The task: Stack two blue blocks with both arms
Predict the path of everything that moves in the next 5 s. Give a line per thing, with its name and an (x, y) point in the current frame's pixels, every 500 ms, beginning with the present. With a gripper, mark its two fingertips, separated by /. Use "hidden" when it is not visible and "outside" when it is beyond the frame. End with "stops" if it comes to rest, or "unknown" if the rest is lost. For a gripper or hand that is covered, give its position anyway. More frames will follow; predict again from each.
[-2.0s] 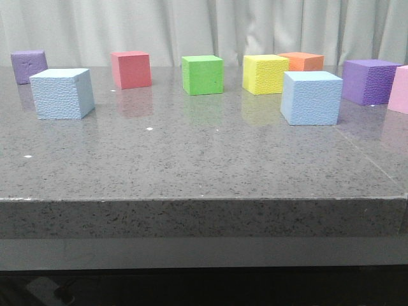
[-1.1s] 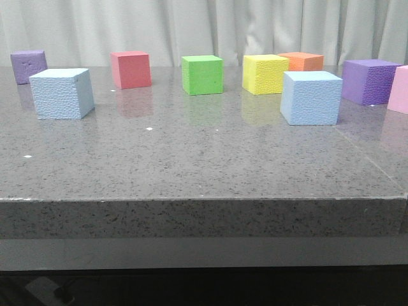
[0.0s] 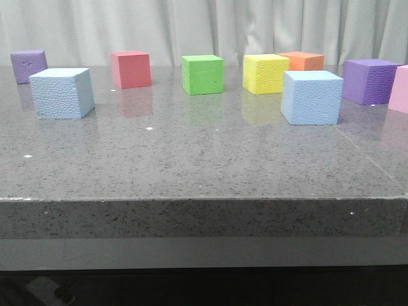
light blue foam block: (311, 98) (311, 98) (311, 98) (311, 98) (311, 98) (311, 98) (311, 98) (311, 98) (298, 89) (277, 74) (214, 68)
robot's right gripper: outside outside outside outside outside outside/(394, 4) (290, 36)/(339, 40) (286, 81)/(332, 81) (288, 97)/(324, 97) (255, 75)/(292, 75) (190, 69)/(229, 68)

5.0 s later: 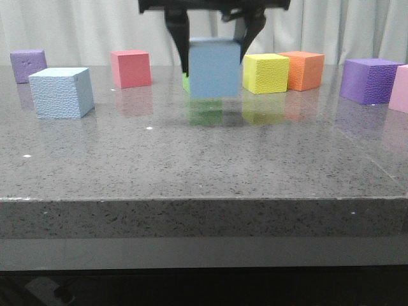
light blue foam block: (214, 68) (211, 78) (209, 89) (206, 100) stops
robot's left gripper: outside outside outside outside outside outside outside outside outside outside outside/(53, 14)
robot's right gripper: (190, 69)/(229, 68) (185, 101)/(221, 100) (182, 96)/(224, 94) outside outside outside outside outside stops

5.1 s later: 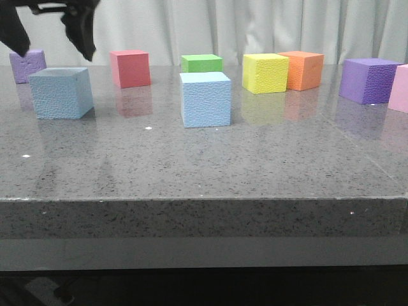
light blue foam block: (62, 93) (63, 92) (64, 91) (136, 30) (200, 16) (200, 24) (204, 50) (205, 51) stops
robot's left gripper: (9, 27)/(61, 29) (29, 71)/(77, 72) (34, 66)/(70, 67) outside outside outside (200, 8)/(206, 22) (200, 6)/(207, 21) (200, 4)/(208, 21) outside outside

